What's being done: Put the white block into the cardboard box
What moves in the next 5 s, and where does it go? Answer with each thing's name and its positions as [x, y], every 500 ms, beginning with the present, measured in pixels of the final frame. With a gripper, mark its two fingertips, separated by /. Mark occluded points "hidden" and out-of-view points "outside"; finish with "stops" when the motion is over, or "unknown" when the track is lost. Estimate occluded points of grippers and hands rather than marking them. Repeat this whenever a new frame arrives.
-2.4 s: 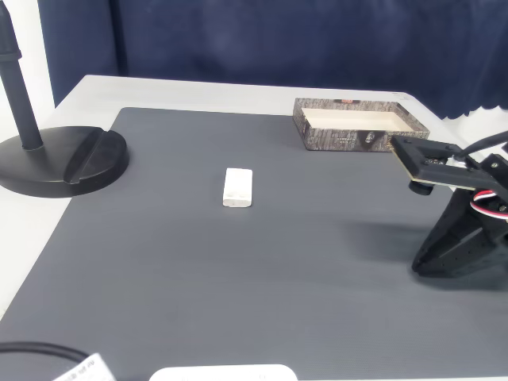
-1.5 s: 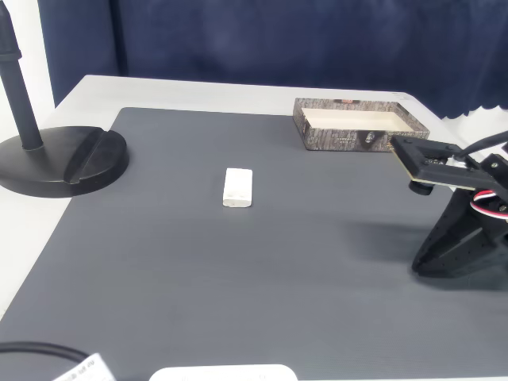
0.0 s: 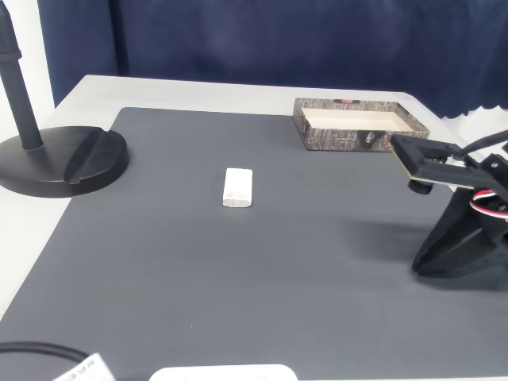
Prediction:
black robot gripper: [414, 268]/[419, 274] [403, 230]/[408, 236] [392, 193]/[396, 198] [344, 160]/[347, 163] [306, 156]/[309, 159] [274, 158]/[276, 162] [241, 161]/[243, 165] [233, 161]/[235, 165] [231, 161]/[233, 165] [228, 164]/[230, 167] [226, 163]/[230, 166]

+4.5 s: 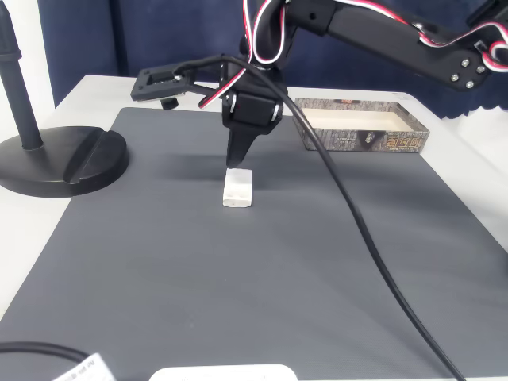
black robot gripper: [228, 164]/[230, 167] [226, 163]/[230, 166] [224, 163]/[230, 165] [224, 160]/[244, 165] [227, 159]/[258, 167] [230, 160]/[271, 170] [233, 160]/[284, 172] [230, 156]/[285, 169] [228, 155]/[281, 168] [226, 154]/[275, 168] [225, 158]/[274, 171]

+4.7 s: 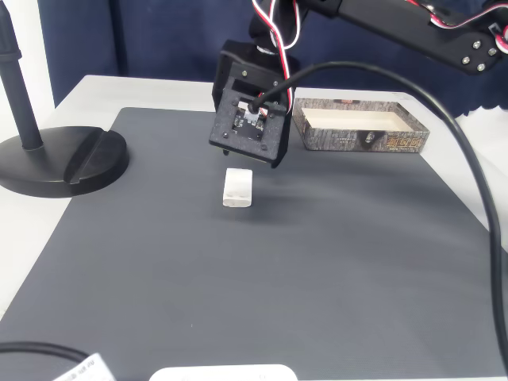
black robot gripper: [225, 154]/[273, 167] [224, 160]/[274, 173] [223, 166]/[276, 179] [221, 166]/[275, 180] [219, 168]/[274, 182] [218, 174]/[272, 187] [218, 181]/[270, 192] [219, 183]/[267, 194] [220, 182]/[262, 192] [222, 181]/[258, 190] [224, 182]/[253, 188]

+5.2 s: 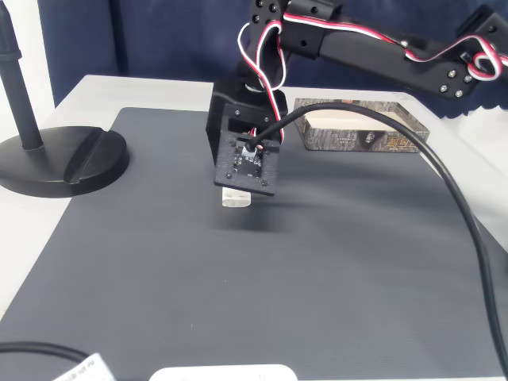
white block: [237, 187] [237, 187] [237, 187] [255, 171] [285, 145] [315, 120] [334, 110] [344, 112] [353, 114] [352, 123] [352, 125]
black robot gripper: [225, 183]/[251, 187] [225, 181]/[251, 186] [225, 180]/[251, 185] [246, 164]/[268, 171] [280, 138]/[297, 148] [314, 112]/[325, 126] [334, 103]/[343, 117] [345, 104]/[353, 119] [354, 107]/[362, 121] [352, 116]/[361, 129] [352, 118]/[361, 132]

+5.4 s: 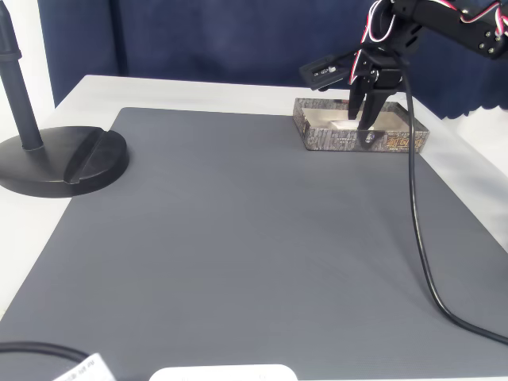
black robot gripper: [352, 119]/[360, 134] [353, 104]/[360, 116] [353, 89]/[360, 98] [357, 102]/[363, 108] [366, 155]/[371, 161] [374, 208]/[379, 215] [382, 242]/[388, 249] [392, 247]/[397, 253] [401, 251]/[406, 258] [407, 255]/[412, 261] [408, 257]/[413, 264]

